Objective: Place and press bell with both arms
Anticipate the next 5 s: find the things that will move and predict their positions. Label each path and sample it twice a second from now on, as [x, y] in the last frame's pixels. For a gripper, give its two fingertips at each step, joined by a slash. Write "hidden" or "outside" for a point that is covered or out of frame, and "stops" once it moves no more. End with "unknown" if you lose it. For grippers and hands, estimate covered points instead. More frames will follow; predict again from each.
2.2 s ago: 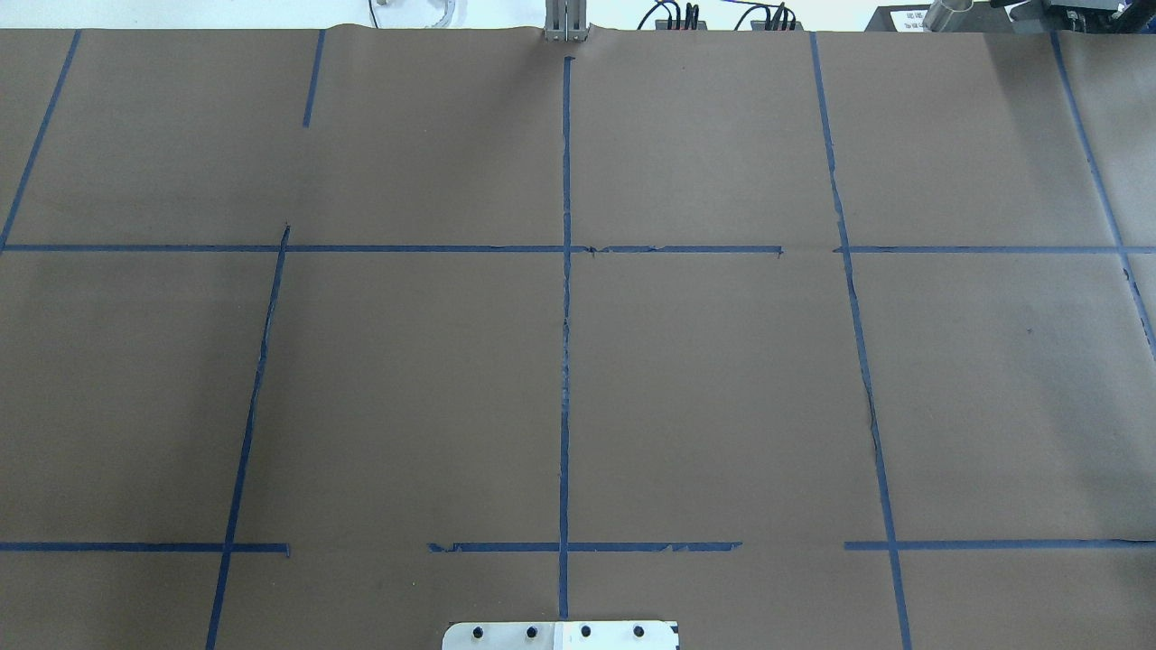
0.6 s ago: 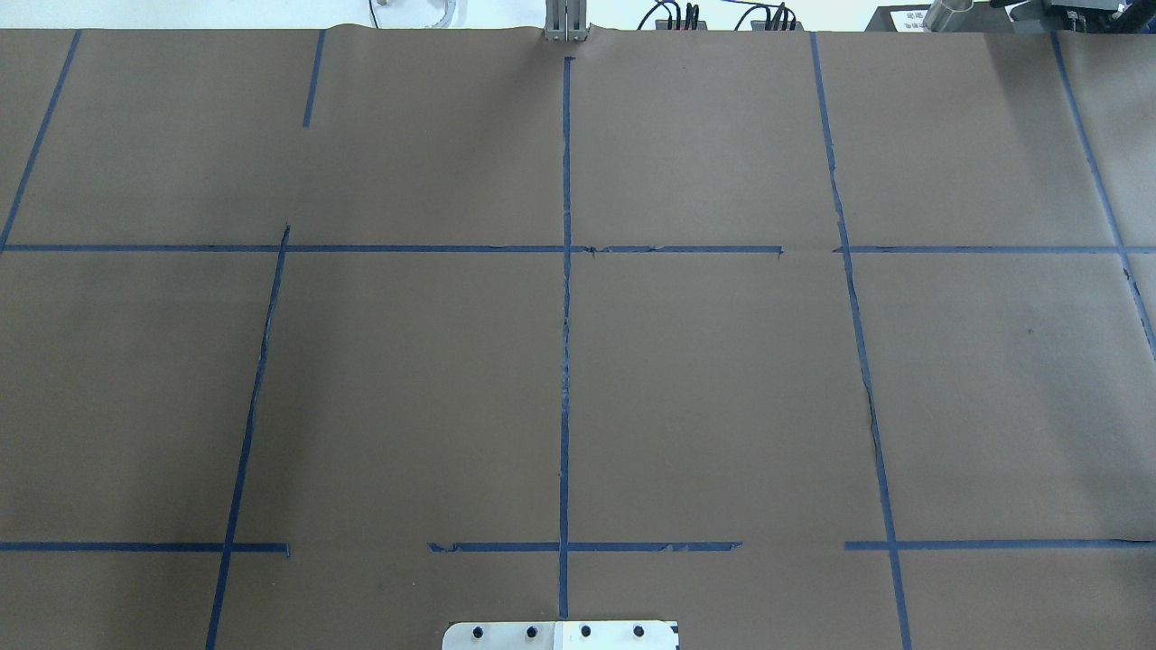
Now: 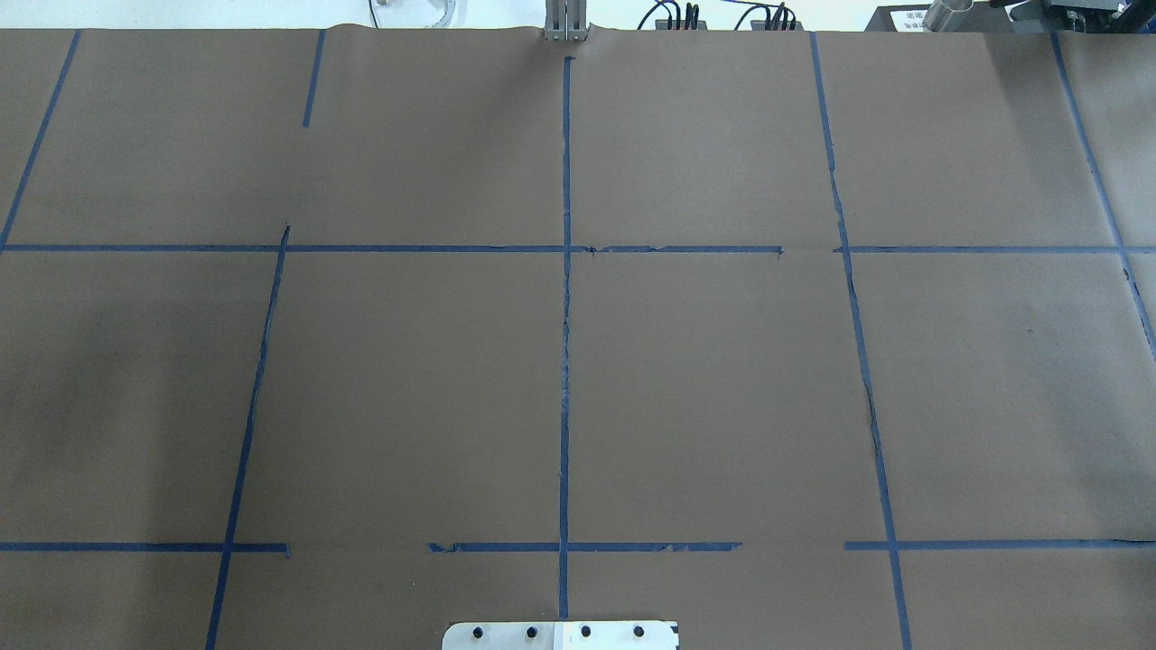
robot's left gripper: outside outside outside outside outside outside outside outside outside outside [54, 340]/[93, 349]

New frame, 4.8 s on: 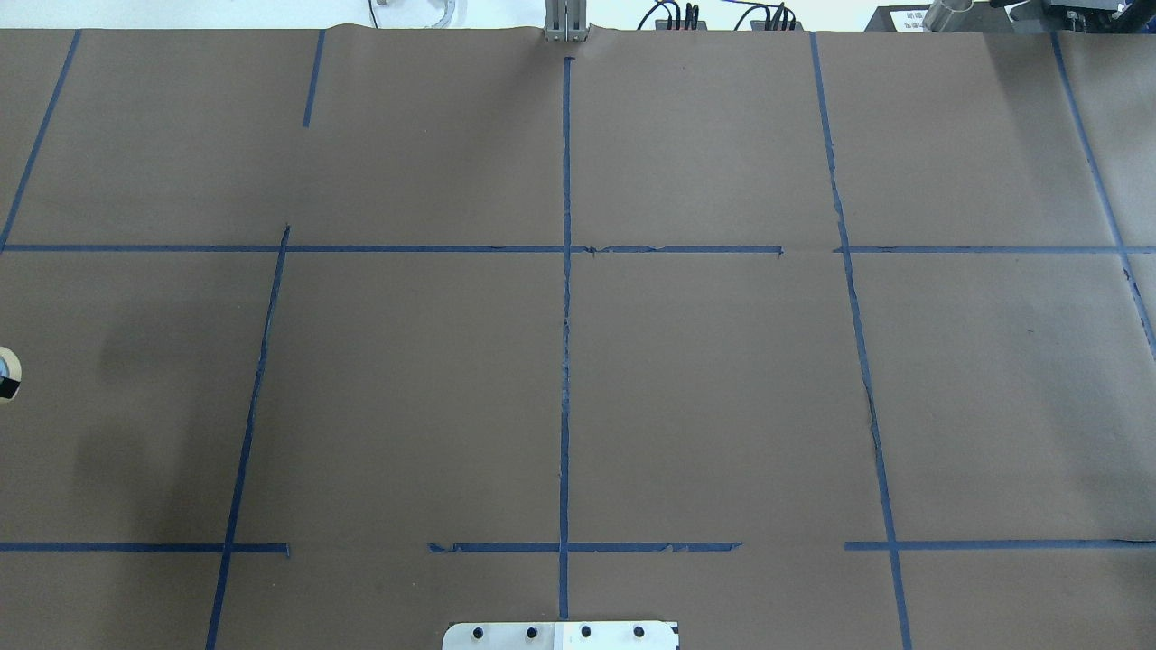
light blue bell: [0, 374] [183, 326] [368, 298] [500, 284] [552, 300] [555, 304] stops
robot's left gripper: outside/[27, 387] [171, 319]/[212, 324] [348, 305]/[395, 307] [487, 290]/[533, 290] [534, 303]/[579, 303] [540, 314]/[586, 314] [537, 303]/[602, 302] [438, 246]/[506, 244] [229, 222]/[298, 233] outside/[47, 236] outside
robot's right gripper: outside outside outside outside outside outside outside outside outside outside [1046, 215]/[1117, 212]

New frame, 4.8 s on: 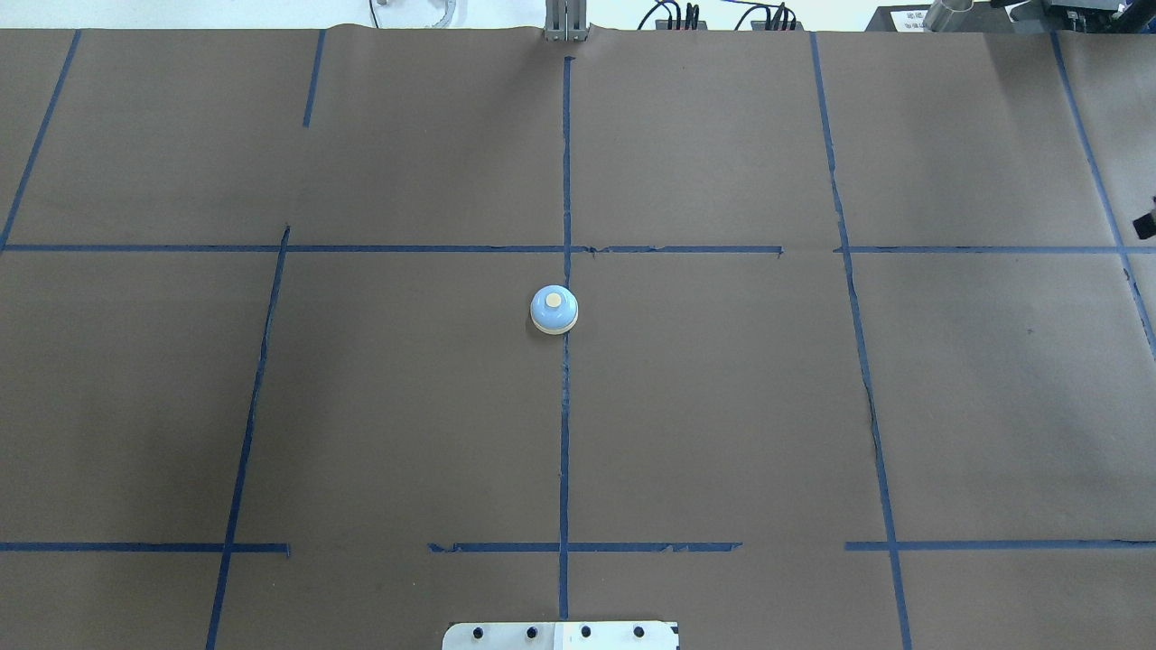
robot's right gripper: [1137, 234]/outside [923, 216]/[994, 215] [696, 261]/[765, 265] [589, 291]/[608, 293] [563, 293]/[563, 293] [554, 296]/[554, 296] [554, 303]/[554, 303] [556, 307]/[556, 307] [539, 291]/[539, 291] [563, 252]/[588, 255] [722, 191]/[788, 190]

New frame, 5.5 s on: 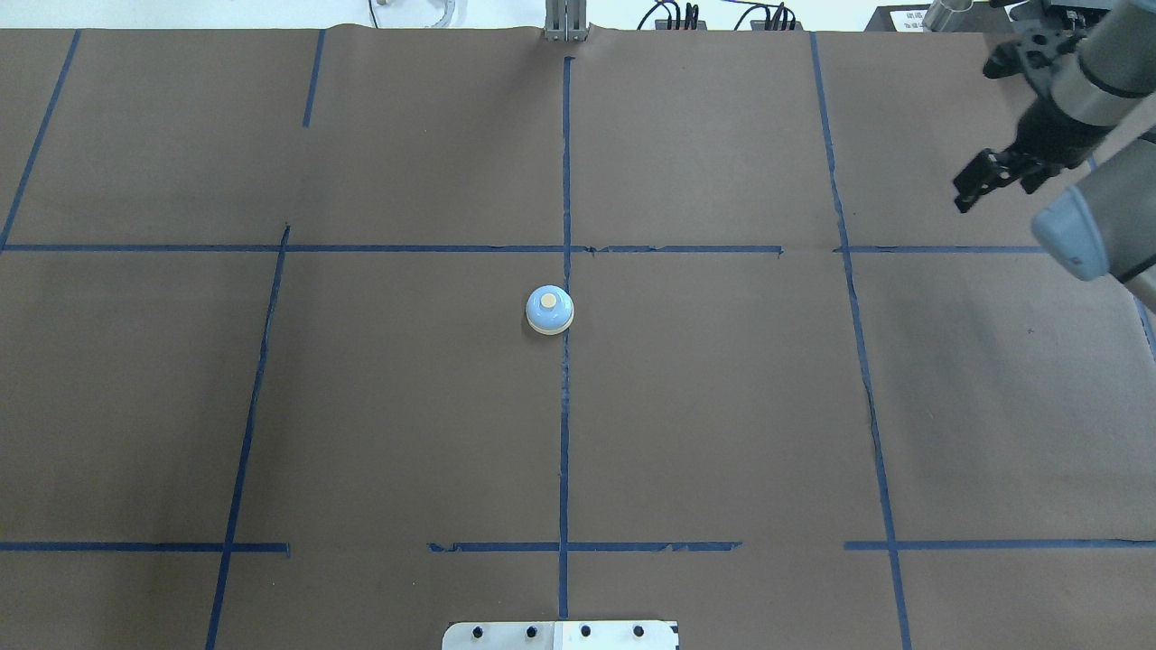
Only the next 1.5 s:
robot's right gripper: [960, 210]/[1021, 193] outside outside outside

